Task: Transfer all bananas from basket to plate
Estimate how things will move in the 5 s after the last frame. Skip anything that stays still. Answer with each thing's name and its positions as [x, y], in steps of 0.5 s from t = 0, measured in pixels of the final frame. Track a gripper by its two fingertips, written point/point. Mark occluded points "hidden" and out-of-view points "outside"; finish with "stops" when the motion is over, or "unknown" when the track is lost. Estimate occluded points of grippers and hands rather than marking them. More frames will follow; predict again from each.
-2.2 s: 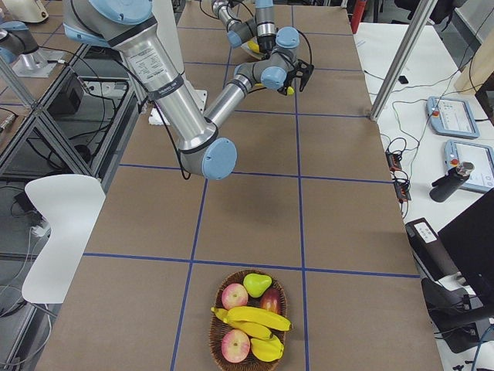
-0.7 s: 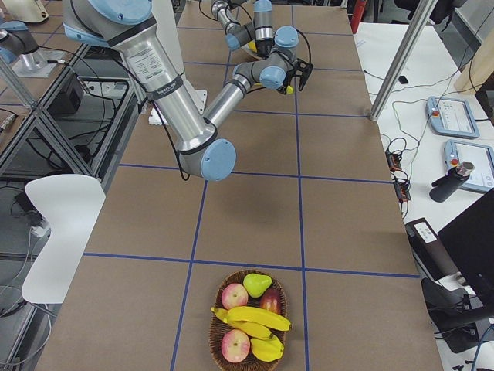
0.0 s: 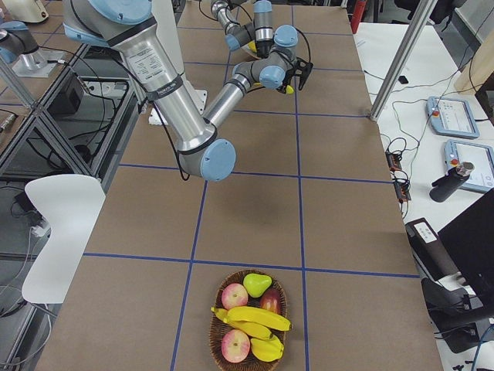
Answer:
yellow banana: [275, 81] [275, 88] [278, 85] [273, 65] [269, 48] [267, 47] stops
robot's left gripper: [267, 85]/[269, 84] [267, 85]/[270, 84] [268, 82]/[270, 82] [264, 64]/[267, 62] [264, 46]/[268, 44] [263, 45]/[267, 43] [262, 45]/[266, 43] [261, 44]/[265, 42] [263, 35]/[271, 30] [277, 18]/[286, 14] [289, 15]/[296, 15]
robot's right gripper: [288, 85]/[284, 92] [290, 77]/[282, 93] [298, 81]/[289, 98] [305, 94]/[295, 111] [307, 98]/[297, 115] [307, 100]/[298, 117] [307, 102]/[297, 118] [307, 102]/[297, 118] [307, 102]/[297, 118] [307, 109]/[299, 126] [305, 157]/[303, 176]

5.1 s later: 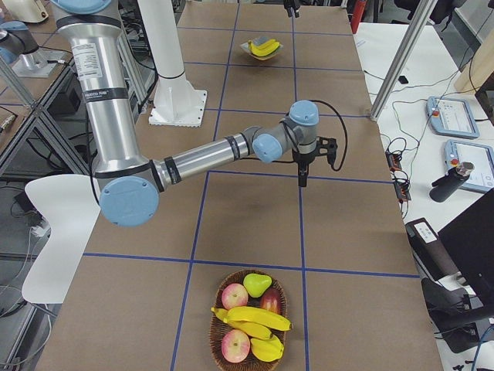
long yellow banana: [259, 316] [259, 316] [259, 316] [259, 316] [259, 316] [259, 316] [255, 318] [253, 319] [259, 310] [271, 281] [304, 229]
robot's left gripper: [291, 14]/[297, 15] [295, 16]/[302, 17] [297, 17]/[303, 19] [298, 18]/[304, 20] [297, 22]/[303, 23] [298, 22]/[303, 24] [298, 23]/[303, 24] [298, 23]/[303, 24] [298, 23]/[303, 24] [298, 23]/[303, 25] [299, 27]/[304, 29]
robot's right gripper: [304, 166]/[303, 186] [299, 230]/[299, 253] [305, 274]/[299, 296] [305, 293]/[295, 313] [293, 303]/[284, 321] [286, 311]/[276, 329] [282, 318]/[272, 335] [277, 326]/[273, 334] [283, 318]/[279, 326] [290, 287]/[287, 294] [332, 233]/[332, 239]

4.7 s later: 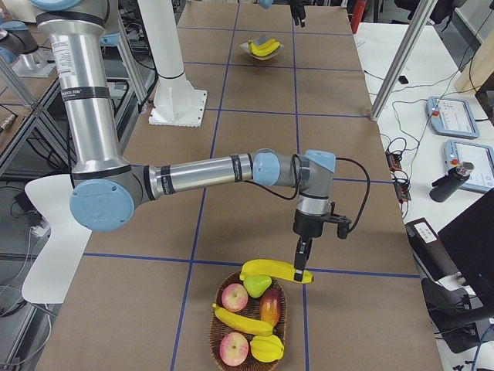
long yellow banana: [276, 270] [319, 208] [313, 166] [303, 125] [295, 97] [291, 87] [287, 76] [286, 76] [286, 75] [286, 75] [286, 80]
robot's left gripper: [298, 23]/[303, 25] [300, 30]/[306, 32] [302, 41]/[310, 40] [299, 48]/[309, 45] [294, 57]/[304, 54] [287, 63]/[297, 61] [283, 67]/[292, 65] [278, 73]/[287, 71] [275, 75]/[284, 74] [275, 76]/[282, 76] [276, 78]/[280, 77]
robot's right gripper: [300, 275]/[298, 281] [341, 208]/[341, 214] [330, 147]/[328, 152] [317, 118]/[314, 122] [313, 96]/[309, 100] [306, 82]/[302, 86] [303, 79]/[299, 83] [303, 77]/[299, 82] stops

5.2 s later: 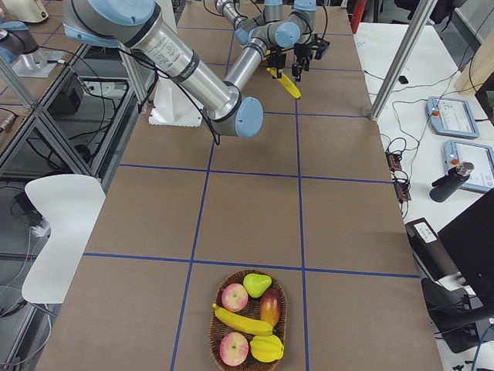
long yellow banana: [286, 83] [286, 72] [287, 61] [287, 50] [285, 39] [281, 34] [278, 30] [274, 29] [269, 29] [264, 29] [264, 35]
robot's left gripper: [276, 78]/[280, 77] [276, 78]/[280, 78] [277, 67]/[282, 67] [275, 45]/[281, 44] [275, 37]/[281, 36] [271, 33]/[277, 32] [268, 29]/[274, 26] [265, 31]/[271, 27] [258, 29]/[265, 26] [255, 27]/[262, 24] [254, 29]/[261, 26]
robot's right gripper: [305, 72]/[298, 81] [311, 70]/[301, 81] [322, 79]/[311, 91] [323, 84]/[312, 96] [323, 90]/[312, 103] [323, 92]/[312, 105] [323, 92]/[312, 105] stops

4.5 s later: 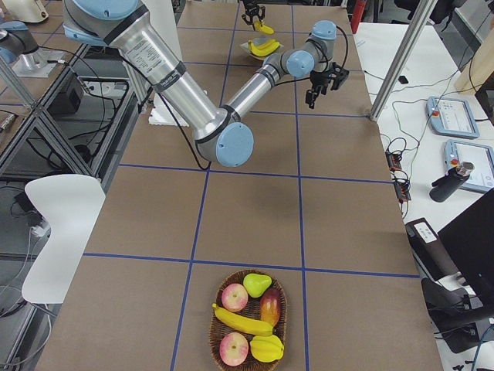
long yellow banana: [264, 29] [264, 36] [264, 43] stops
robot's left gripper: [255, 27]/[262, 24] [254, 29]/[261, 26] [250, 29]/[264, 23] [253, 31]/[268, 25] [268, 29]/[281, 30] [278, 23]/[285, 31] [281, 24]/[284, 35] [283, 25]/[287, 36] stops
robot's right gripper: [323, 95]/[312, 108] [322, 96]/[311, 109] [322, 96]/[311, 109] [324, 104]/[314, 118] [323, 131]/[317, 147] [323, 165]/[321, 183] [307, 216]/[309, 239] [283, 279]/[279, 308] [270, 318]/[259, 348] [268, 316]/[257, 345] [272, 312]/[264, 335]

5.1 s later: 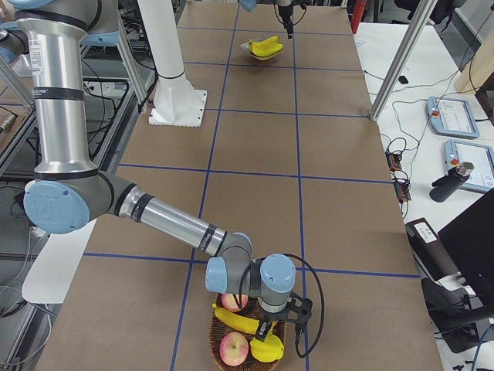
curved golden banana: [242, 322] [242, 322] [242, 323] [241, 323] [242, 323] [244, 322] [252, 318] [265, 310] [278, 300] [290, 235] [301, 171]
robot's left gripper: [286, 26]/[290, 36] [287, 26]/[290, 36] [287, 26]/[290, 36] [287, 26]/[290, 36] [287, 26]/[291, 36] [287, 26]/[291, 36] [287, 26]/[291, 36] [287, 26]/[291, 36] [287, 27]/[291, 36] [294, 32]/[297, 42] [298, 43]/[302, 50]
robot's right gripper: [271, 313]/[263, 335] [266, 316]/[257, 337] [263, 319]/[255, 339] [260, 322]/[253, 339] [258, 324]/[251, 342] [259, 326]/[253, 340] [268, 318]/[264, 330] [271, 317]/[269, 330] [301, 293]/[300, 306] [341, 213]/[342, 222] [330, 148]/[331, 156]

